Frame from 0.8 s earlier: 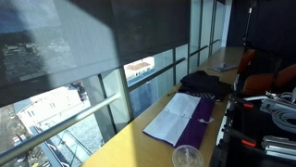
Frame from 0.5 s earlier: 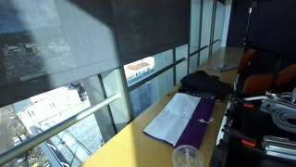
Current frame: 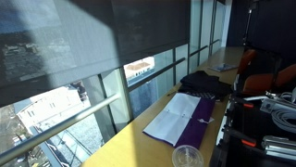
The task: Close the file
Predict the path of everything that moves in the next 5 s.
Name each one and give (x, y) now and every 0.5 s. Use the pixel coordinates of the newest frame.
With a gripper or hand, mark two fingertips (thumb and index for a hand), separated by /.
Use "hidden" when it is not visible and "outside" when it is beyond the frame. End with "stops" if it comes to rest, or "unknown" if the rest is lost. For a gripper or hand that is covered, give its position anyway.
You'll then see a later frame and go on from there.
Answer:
purple file folder with white pages: (182, 120) (182, 120) (182, 120) (182, 120) (182, 120) (182, 120) (182, 120) (182, 121) (181, 122) (181, 117) (181, 110)
human hand: outside outside outside (294, 53)/(290, 57) (293, 62)/(287, 66) (291, 67)/(284, 70) (290, 68)/(284, 71) (290, 68)/(284, 71) (289, 67)/(283, 70) outside outside
gripper: (253, 9)/(256, 2) (230, 33)/(232, 28) (205, 61)/(201, 58) (198, 73)/(195, 71) (195, 82)/(192, 82) (191, 92)/(189, 94) (190, 94)/(188, 97) (187, 95)/(185, 97) (183, 96)/(181, 98) (180, 96)/(179, 97) (176, 86)/(176, 86)

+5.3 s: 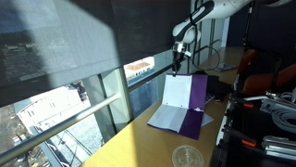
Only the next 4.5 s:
purple file folder with white pages: (181, 106) (188, 96) (195, 102) (190, 98) (185, 95) (181, 96) (178, 101) (177, 103) (178, 114) (179, 116)
gripper: (174, 76)/(174, 76) (175, 68)/(175, 68) (179, 75)/(179, 75) (175, 72)/(175, 72) (171, 68)/(171, 68) (166, 71)/(166, 71) (163, 80)/(163, 80) (162, 86)/(162, 86) (164, 87)/(164, 91) (177, 64)/(174, 67)

